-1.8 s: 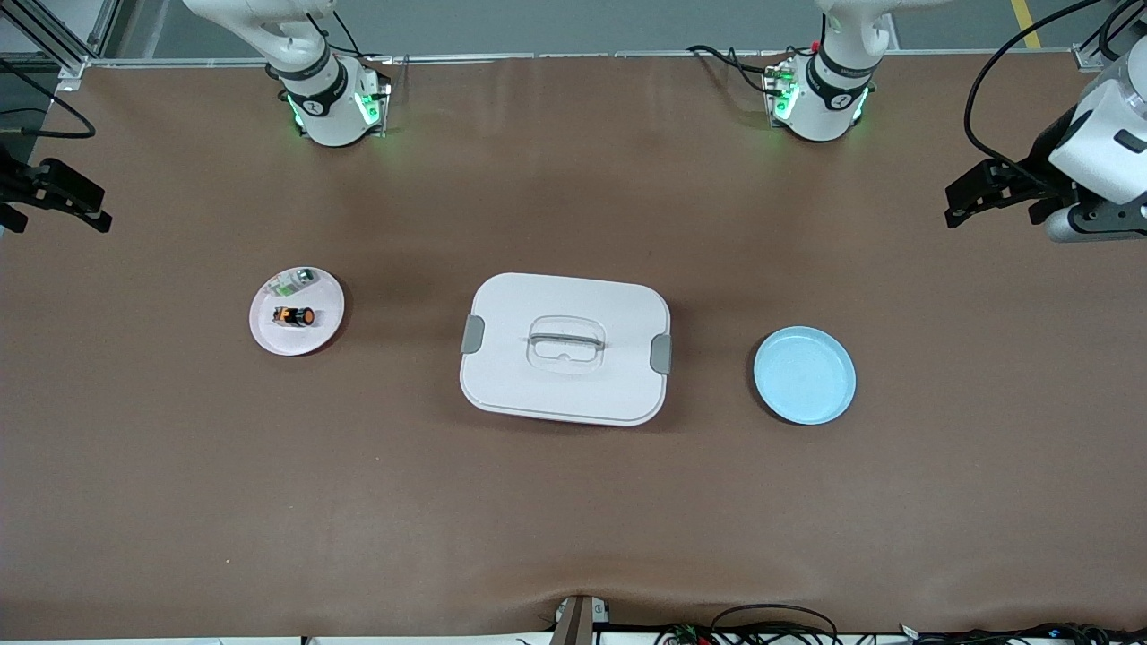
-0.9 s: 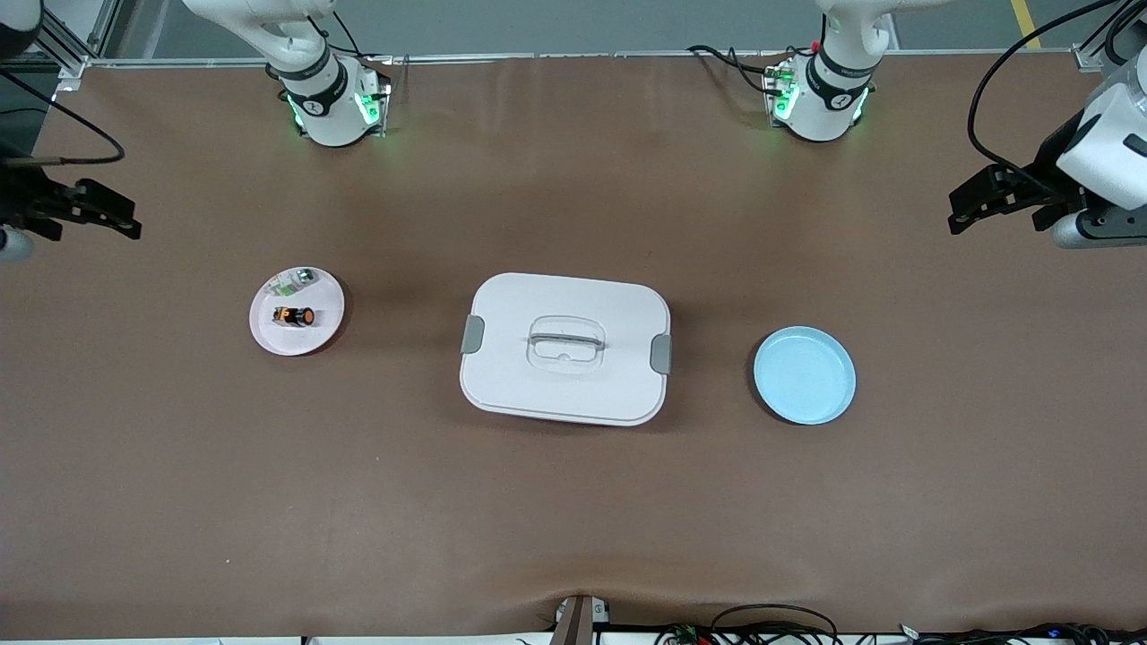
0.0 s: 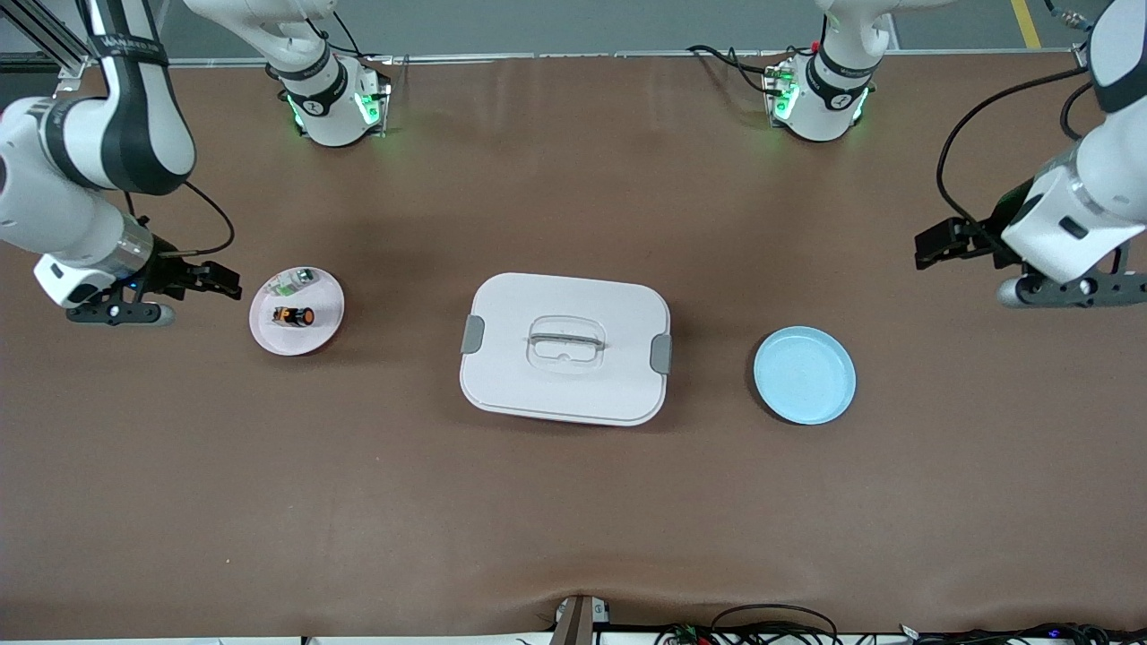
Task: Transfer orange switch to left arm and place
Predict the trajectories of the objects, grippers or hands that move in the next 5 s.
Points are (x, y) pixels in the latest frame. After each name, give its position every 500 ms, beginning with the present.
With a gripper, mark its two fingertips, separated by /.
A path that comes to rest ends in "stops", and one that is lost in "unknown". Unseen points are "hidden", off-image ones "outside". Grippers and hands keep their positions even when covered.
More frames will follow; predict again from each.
orange and black switch: (294, 317) (294, 317) (294, 317) (294, 317) (294, 317) (294, 317) (293, 315) (290, 309) (288, 302) (310, 279) (398, 240)
robot's left gripper: (919, 264)/(991, 263) (903, 302)/(973, 302) (891, 333)/(958, 334) (887, 336)/(957, 338) (878, 334)/(949, 338) (878, 335)/(949, 338) (879, 335)/(950, 339) (879, 336)/(950, 339) (882, 336)/(953, 339) (851, 316)/(917, 324) (793, 265)/(855, 281)
robot's right gripper: (183, 294)/(236, 295) (214, 312)/(263, 313) (234, 322)/(280, 324) (249, 322)/(293, 324) (261, 318)/(304, 317) (268, 316)/(310, 315) (271, 315)/(313, 314) (278, 316)/(310, 315) (277, 311)/(309, 309) (269, 281)/(306, 281) (369, 233)/(410, 246)

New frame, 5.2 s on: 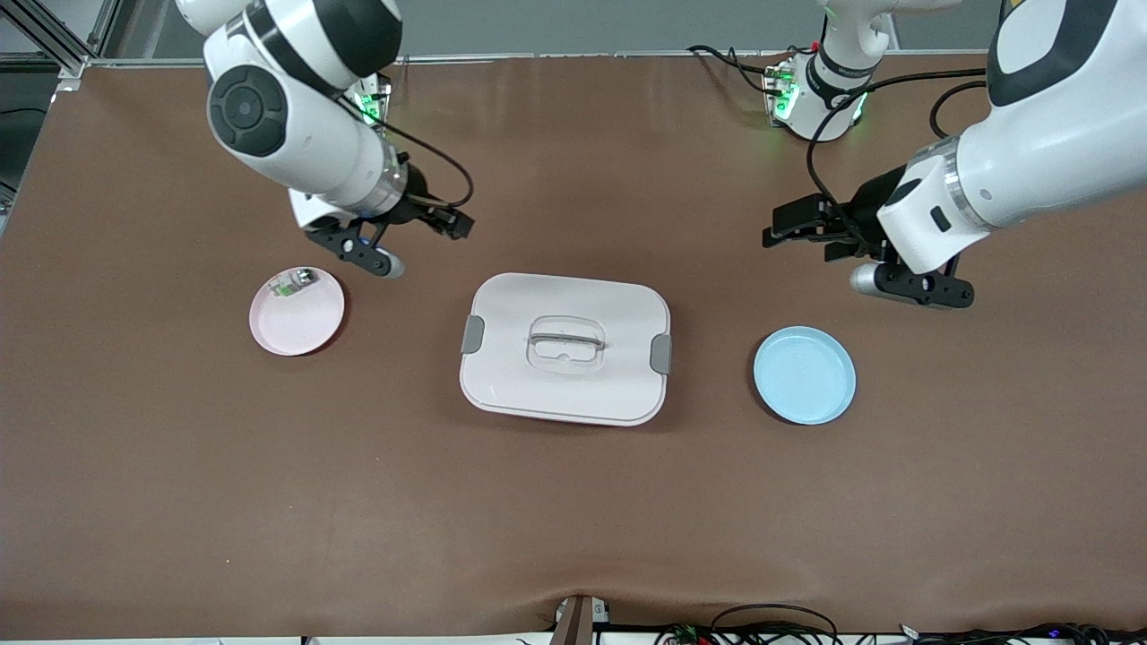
orange and black switch: (453, 222) (549, 247) (576, 250) (592, 248) (593, 245) (593, 245) (595, 245) (607, 256) (636, 283) (691, 319) (748, 345)
robot's left gripper: (764, 240)/(821, 254) (689, 225)/(741, 241) (633, 231)/(683, 247) (595, 228)/(643, 247) (594, 233)/(640, 249) (586, 241)/(628, 255) (574, 248)/(609, 260) (577, 251)/(598, 258) (589, 259)/(611, 266) (676, 308)/(700, 315) (753, 333)/(775, 348)
robot's right gripper: (429, 209)/(467, 228) (540, 223)/(568, 254) (583, 229)/(603, 267) (593, 233)/(612, 270) (594, 232)/(613, 270) (594, 232)/(613, 270) (594, 233)/(613, 270) (595, 235)/(614, 273) (596, 235)/(616, 275) (573, 231)/(600, 280) (427, 225)/(472, 258)

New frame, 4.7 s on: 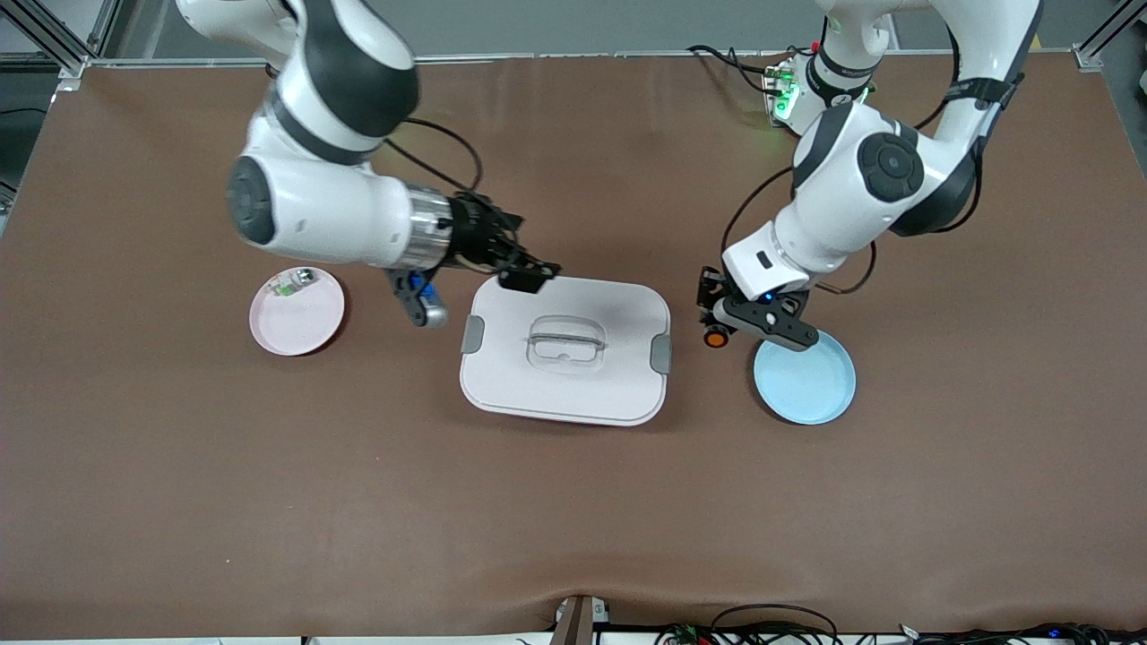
orange and black switch: (715, 331) (774, 357) (787, 367) (798, 377) (799, 380) hidden hidden (799, 380) stops
robot's left gripper: (703, 319)/(726, 329) (774, 343)/(793, 360) (800, 360)/(810, 381) (803, 367)/(810, 387) (800, 366)/(807, 386) (804, 372)/(821, 411) (831, 378)/(874, 420) (873, 370)/(933, 387) (887, 332)/(956, 338) (906, 311)/(980, 311) (965, 273)/(1038, 268)
robot's right gripper: (521, 225)/(556, 270) (362, 230)/(415, 252) (259, 263)/(317, 267) (175, 254)/(235, 254) (98, 250)/(161, 249) (70, 228)/(138, 225) (38, 220)/(112, 219) (11, 214)/(88, 215) (20, 218)/(96, 218) (35, 222)/(109, 223) (39, 212)/(112, 213)

